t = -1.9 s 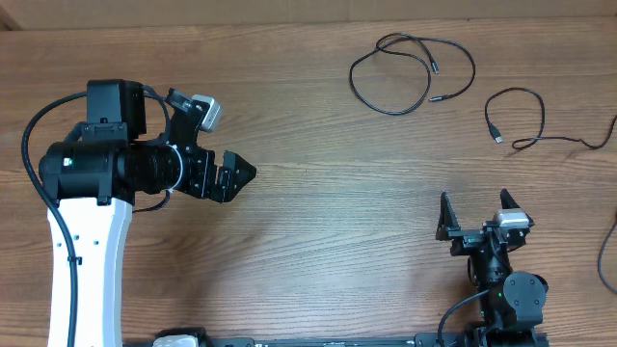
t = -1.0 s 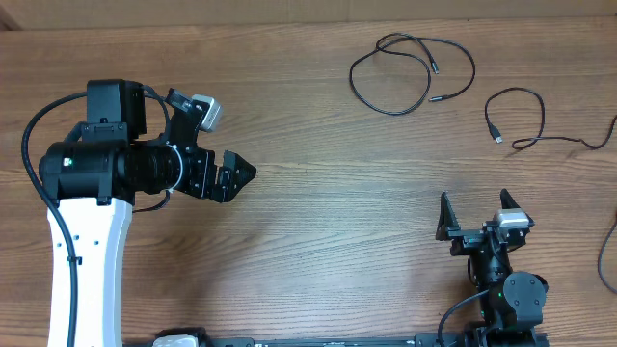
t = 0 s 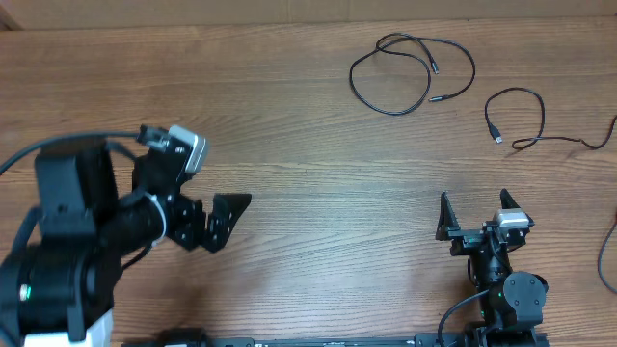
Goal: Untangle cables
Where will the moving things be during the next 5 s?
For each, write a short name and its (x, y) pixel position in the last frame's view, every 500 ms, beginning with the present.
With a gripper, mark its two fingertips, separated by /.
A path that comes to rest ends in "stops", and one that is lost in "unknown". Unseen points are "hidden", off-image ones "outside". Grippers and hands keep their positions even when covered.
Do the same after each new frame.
robot's left gripper: (199, 172)/(249, 197) (190, 200)/(247, 238) (193, 239)/(251, 293) (177, 307)/outside (180, 337)/outside outside outside outside outside outside (159, 285)/(230, 317)

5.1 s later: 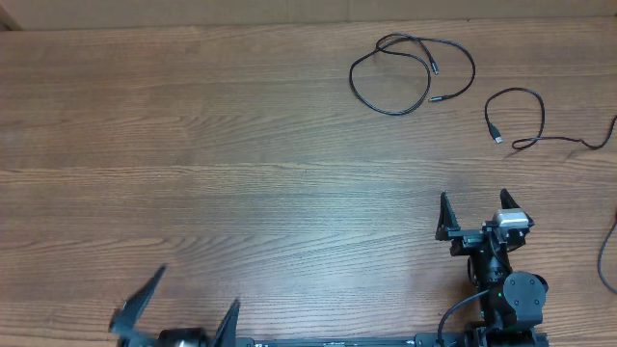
robot's left gripper: (169, 260)/(236, 294) (202, 221)/(255, 259) (211, 209)/(257, 245) (215, 199)/(258, 233) (213, 196)/(255, 226) (193, 194)/(242, 215) stops

